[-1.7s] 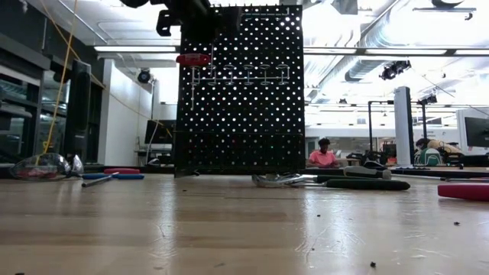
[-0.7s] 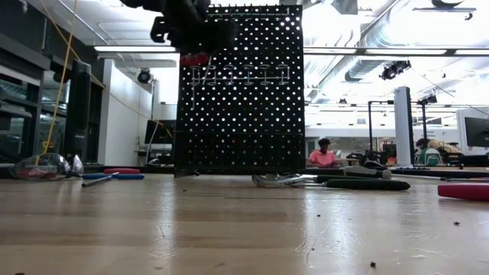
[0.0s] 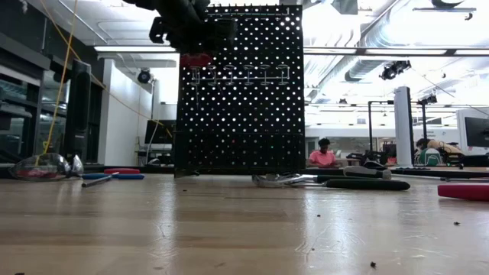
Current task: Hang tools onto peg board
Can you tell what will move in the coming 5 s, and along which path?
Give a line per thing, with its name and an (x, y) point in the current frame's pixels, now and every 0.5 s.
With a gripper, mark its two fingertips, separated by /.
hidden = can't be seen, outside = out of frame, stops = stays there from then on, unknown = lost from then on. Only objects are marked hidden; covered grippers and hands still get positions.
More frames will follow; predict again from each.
small red T-handle hex key: (208, 55) (209, 60) (211, 64) (212, 69) stops
large red T-handle hex key: (468, 191) (468, 191) (468, 191) (468, 191) (468, 191) (468, 191) (468, 191) (468, 191) (468, 191) (417, 124) (342, 24)
robot's left gripper: (200, 48)/(214, 49) (202, 33)/(216, 35) outside (200, 56)/(200, 56) (246, 40)/(246, 40) (120, 55)/(120, 55) (117, 63)/(117, 63) (117, 61)/(117, 61) (117, 61)/(117, 61) outside outside
robot's right gripper: outside outside outside outside outside outside (421, 110)/(473, 133) (465, 187)/outside outside (436, 151)/(436, 151) outside

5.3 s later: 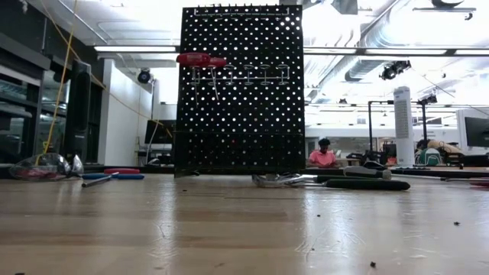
large red T-handle hex key: hidden hidden (296, 5) (291, 11) (285, 13) (271, 8) (222, 29) (247, 16) (264, 5) (246, 2) (233, 7)
robot's left gripper: outside outside outside outside outside outside (221, 17)/(223, 11) outside outside outside outside
robot's right gripper: outside outside outside outside (259, 1)/(259, 1) (261, 1)/(261, 1) outside outside outside outside outside

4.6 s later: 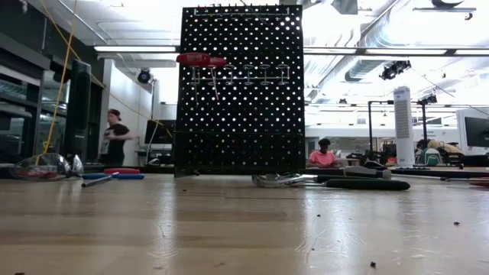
small red T-handle hex key: (212, 69) (212, 69) (212, 69) (212, 69) (212, 69) (215, 70) (219, 72) (221, 74) stops
large red T-handle hex key: (242, 2) (231, 8) (220, 15) (211, 22) (210, 28) (213, 36) (219, 50) (222, 61) stops
red T-handle hex key: (194, 66) (194, 66) (194, 66) (194, 66) (194, 66) (197, 68) (201, 71) (203, 72) stops
black pegboard: (240, 90) (240, 90) (240, 90) (240, 90) (240, 90) (242, 91) (247, 92) (250, 92) stops
robot's left gripper: outside (208, 3)/(209, 2) (218, 14)/(219, 13) (214, 15)/(215, 14) (216, 20)/(217, 19) (217, 30)/(218, 29) (222, 37)/(223, 37) (226, 35)/(227, 34) (212, 6)/(215, 2) (217, 14)/(224, 3) (211, 20)/(219, 19)

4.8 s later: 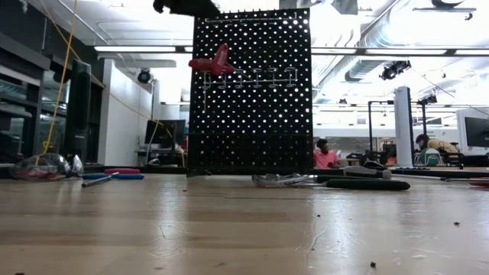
large red T-handle hex key: (223, 62) (223, 62) (223, 62) (223, 62) (223, 51) (222, 42) (219, 39) (215, 36) (216, 22) (220, 22) (226, 25)
robot's left gripper: (210, 12)/(218, 10) (206, 40)/(215, 38) (216, 57)/(224, 54) (220, 62)/(225, 61) (219, 45)/(221, 44) (215, 40)/(217, 40) (213, 29)/(215, 29) (206, 31)/(207, 30) (208, 6)/(209, 4) (221, 10)/(222, 9) (220, 18)/(221, 17)

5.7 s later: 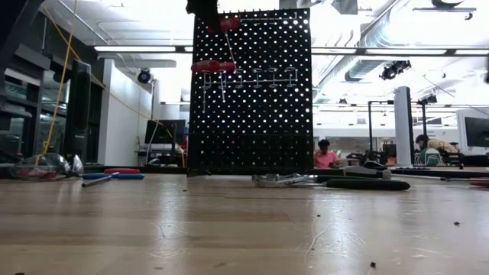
large red T-handle hex key: (226, 33) (226, 37) (229, 46) (234, 55) (238, 63) (243, 71) stops
robot's left gripper: (215, 28)/(216, 27) (214, 33)/(214, 32) (218, 43)/(219, 43) (221, 43)/(222, 41) (219, 34)/(222, 30) outside (132, 71)/(143, 62) (104, 117)/(116, 121) (119, 148)/(132, 150) (115, 169)/(128, 169) (108, 175)/(119, 176)
robot's right gripper: outside outside outside outside outside outside outside outside (300, 6)/(310, 14) (305, 15)/(313, 22) (305, 15)/(313, 22)

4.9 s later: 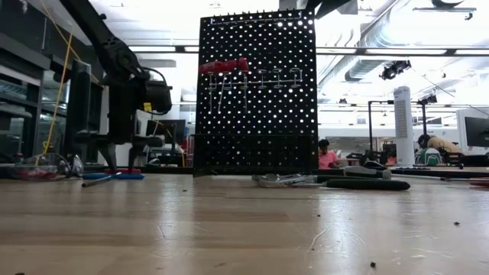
red T-handle hex key with dark shaft: (121, 171) (128, 171) (160, 104) hidden hidden hidden (309, 2) (295, 9) (284, 19) (277, 27) (278, 27)
robot's left gripper: (112, 170)/(125, 170) (122, 170)/(122, 170) (159, 90)/(159, 90) outside outside outside outside (237, 3)/outside (216, 12)/(218, 13) (202, 14)/(205, 11) (197, 17)/(201, 13)
robot's right gripper: (305, 15)/(313, 22) (305, 15)/(313, 22) (307, 9)/(312, 18) outside outside outside outside outside/(283, 1) (283, 16)/(285, 18) (276, 43)/(278, 43) (280, 32)/(282, 33)

